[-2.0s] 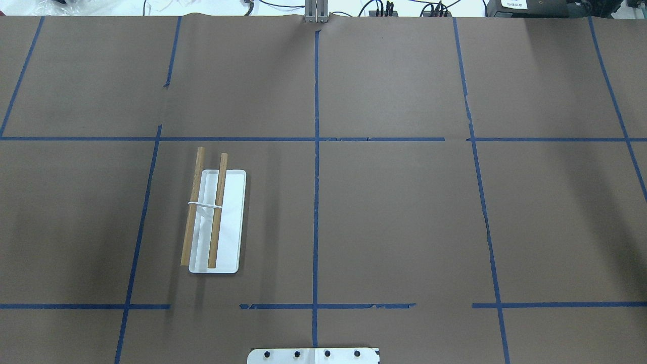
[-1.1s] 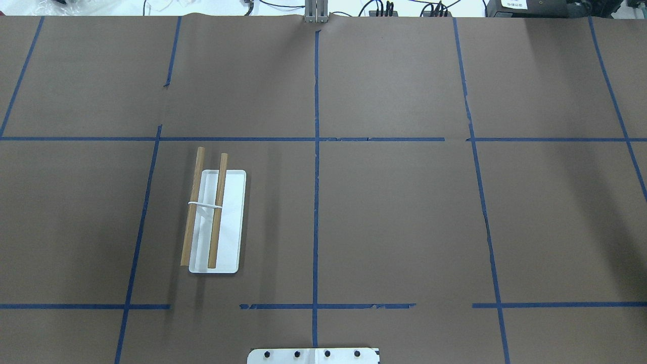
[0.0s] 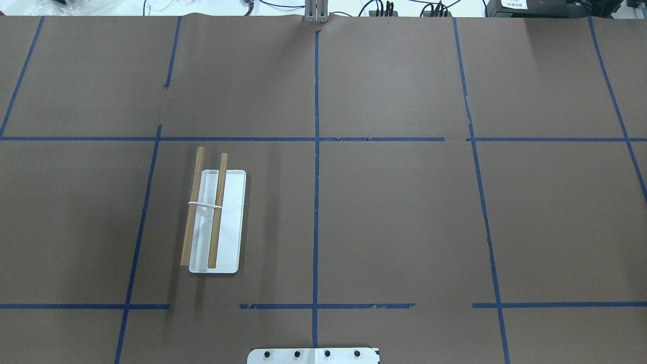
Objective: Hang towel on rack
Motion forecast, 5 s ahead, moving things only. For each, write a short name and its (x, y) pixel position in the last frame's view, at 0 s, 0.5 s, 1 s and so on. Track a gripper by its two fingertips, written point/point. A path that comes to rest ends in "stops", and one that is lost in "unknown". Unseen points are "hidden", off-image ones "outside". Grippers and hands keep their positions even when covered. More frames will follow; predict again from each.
purple towel: hidden hidden hidden hidden hidden hidden (639, 164) (572, 127) (462, 106) (371, 130) (325, 148)
robot's left gripper: outside outside outside outside outside outside outside outside (78, 69)/(109, 59) (176, 89)/(209, 62) (245, 114)/(278, 79)
robot's right gripper: outside outside outside outside outside outside outside (625, 78)/(626, 79) (488, 46)/(489, 46) (376, 76)/(377, 77) (319, 99)/(320, 99)

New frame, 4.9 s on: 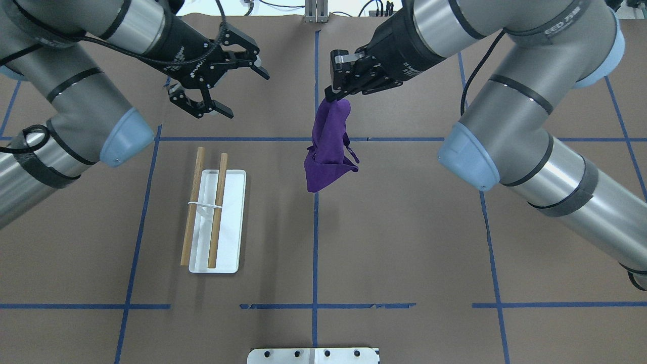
purple towel: (330, 147) (314, 152) (310, 157) (307, 160) (307, 160) (297, 162) (269, 173) (227, 189) (196, 186) (200, 189) (213, 192)
robot's left gripper: (229, 110)/(262, 76) (260, 115)/(292, 79) (276, 126)/(304, 95) (289, 126)/(303, 112) (296, 121)/(297, 119) (295, 121)/(295, 121) (257, 140)/(258, 140) (194, 172)/(194, 172) (139, 183)/(139, 182) (123, 180)/(131, 177) (107, 178)/(136, 167)
robot's right gripper: (331, 96)/(332, 96) (304, 107)/(305, 107) (297, 111)/(299, 111) (297, 112)/(297, 112) (296, 113)/(297, 113) (303, 113)/(306, 113) (335, 122)/(370, 119) (365, 112)/(404, 111) (374, 107)/(412, 106) (380, 103)/(419, 104) (422, 93)/(460, 96)

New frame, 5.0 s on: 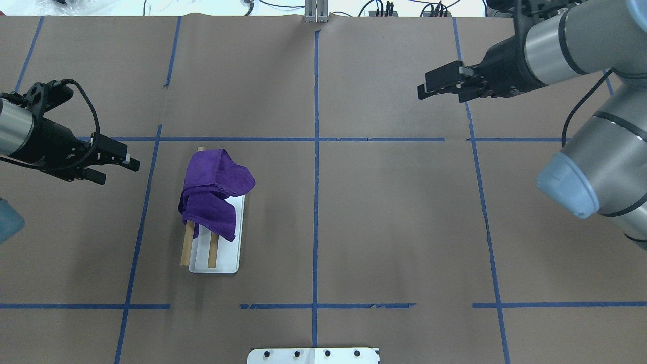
robot's left gripper: (107, 178)/(136, 167) (54, 133)/(85, 132) outside outside outside outside outside outside outside outside outside
robot's right gripper: (422, 93)/(460, 96) (519, 88)/(556, 92) (616, 101)/outside outside outside outside outside outside stops

